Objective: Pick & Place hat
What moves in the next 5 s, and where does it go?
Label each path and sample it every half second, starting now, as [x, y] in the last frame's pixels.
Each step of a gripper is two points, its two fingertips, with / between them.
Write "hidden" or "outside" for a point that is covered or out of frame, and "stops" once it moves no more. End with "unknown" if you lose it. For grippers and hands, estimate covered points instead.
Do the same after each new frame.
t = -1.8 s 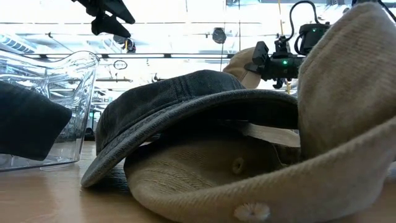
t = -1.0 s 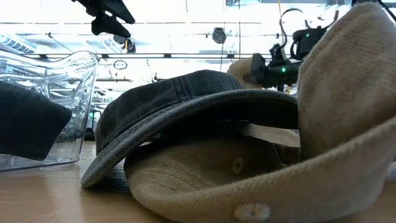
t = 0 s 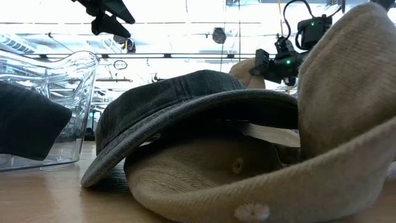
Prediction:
robot's right gripper: [251, 71]/[258, 75] [266, 71]/[273, 71] [257, 61]/[261, 61] [242, 47]/[243, 47] [216, 65]/[216, 65] [208, 89]/[207, 86] [208, 102]/[204, 96] [209, 114]/[206, 110] [203, 102]/[203, 102] [199, 96]/[199, 96] [214, 113]/[209, 106]

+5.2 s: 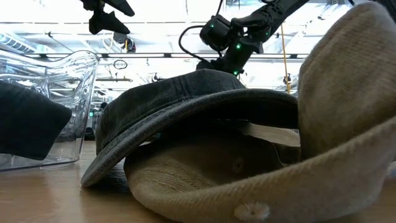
tan baseball cap: hidden hidden hidden hidden [261, 57] [248, 63] [242, 80] [256, 88] [262, 89] [267, 88] [267, 78]
robot's left gripper: [130, 33]/[134, 17] [130, 33]/[134, 17] [130, 33]/[134, 17] [130, 33]/[134, 17] [140, 22]/[141, 6] [147, 8]/outside [148, 6]/outside [149, 3]/outside outside stops
robot's right gripper: [210, 111]/[206, 103] [220, 114]/[218, 112] [211, 92]/[211, 91] [243, 49]/[244, 49] [282, 47]/[282, 48] [264, 60]/[264, 60] [255, 72]/[255, 72] [268, 87]/[269, 89] [283, 87]/[286, 90] [287, 83]/[289, 85] [286, 70]/[286, 70]

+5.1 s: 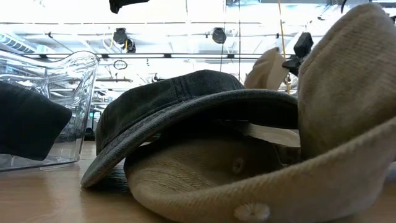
tan baseball cap: [267, 76] [241, 64] [221, 45] hidden hidden hidden hidden hidden [213, 0] hidden hidden
robot's left gripper: outside outside [146, 14]/outside outside outside outside outside outside outside outside outside
robot's right gripper: [283, 65]/[283, 65] [258, 37]/[258, 37] [247, 26]/[247, 26] outside outside outside outside outside outside/[238, 8] [230, 5]/[232, 29] outside/[215, 2]

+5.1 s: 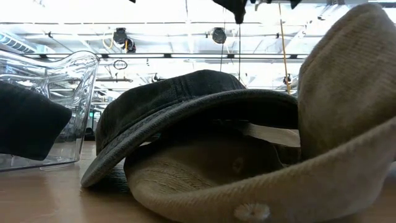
tan baseball cap: hidden hidden [207, 0] [217, 0] [246, 29] [271, 68] [278, 93] [278, 94] [283, 95] [294, 99] [300, 102]
robot's left gripper: outside outside outside outside [174, 9]/outside [165, 16]/outside [166, 15]/outside [167, 13]/outside [167, 13]/outside [168, 12]/outside [169, 10]/outside
robot's right gripper: outside outside outside outside [252, 20]/[252, 20] [268, 69]/[269, 69] [272, 99]/[272, 99] [270, 98]/[276, 102] [279, 87]/[288, 93] [294, 84]/[304, 87] [294, 81]/[304, 84]

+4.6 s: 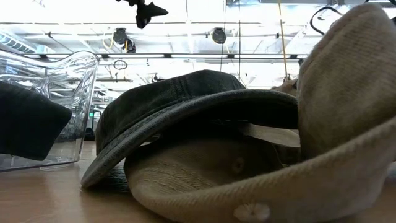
tan baseball cap: [296, 100] [301, 102] [306, 102] [306, 102] [306, 102] [306, 102] [306, 102] [306, 102] [305, 103] [300, 105] [297, 107]
dark denim cap: [186, 118] [186, 118] [186, 118] [186, 118] [186, 118] [186, 118] [186, 118] [186, 118] [187, 117] [192, 116] [200, 112]
tan cap with eyelets: [285, 146] [285, 146] [285, 146] [285, 146] [285, 146] [285, 146] [285, 146] [285, 146] [286, 147] [293, 153] [297, 155]
robot's left gripper: [168, 11]/outside [169, 10]/outside [169, 13]/outside [166, 17]/[166, 3] [125, 7]/[125, 7] [129, 14]/[129, 14] [183, 7]/outside [188, 71]/[199, 49] [166, 115]/[173, 101] [157, 135]/[163, 123] [166, 120]/[166, 120]
robot's right gripper: [295, 84]/[305, 87] [298, 81]/[308, 83] [288, 47]/[293, 53] [255, 42]/[255, 42] [242, 48]/[242, 48] [268, 72]/[268, 72] [284, 78]/[284, 78] [284, 78]/[284, 78] [287, 89]/[287, 89] [275, 78]/[275, 78] [274, 76]/[274, 76]

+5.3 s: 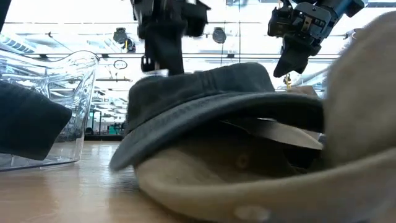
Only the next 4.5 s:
dark denim cap: [208, 107] [190, 46] hidden [40, 0] [25, 19] [4, 33] [0, 54] [2, 61] [1, 71] [0, 77]
tan cap with eyelets: [298, 154] [271, 149] stops
black cap: [28, 121] [28, 121] [28, 121] [28, 121] [28, 122] [28, 122] [30, 130] [34, 133] [35, 128] [36, 124]
robot's left gripper: [176, 79]/[176, 79] outside outside outside outside outside outside outside outside outside
robot's right gripper: [274, 77]/[274, 77] [273, 76]/[273, 76] [273, 75]/[273, 75] [268, 71]/[268, 71] [265, 69]/[265, 69] [260, 65]/[260, 65] stops

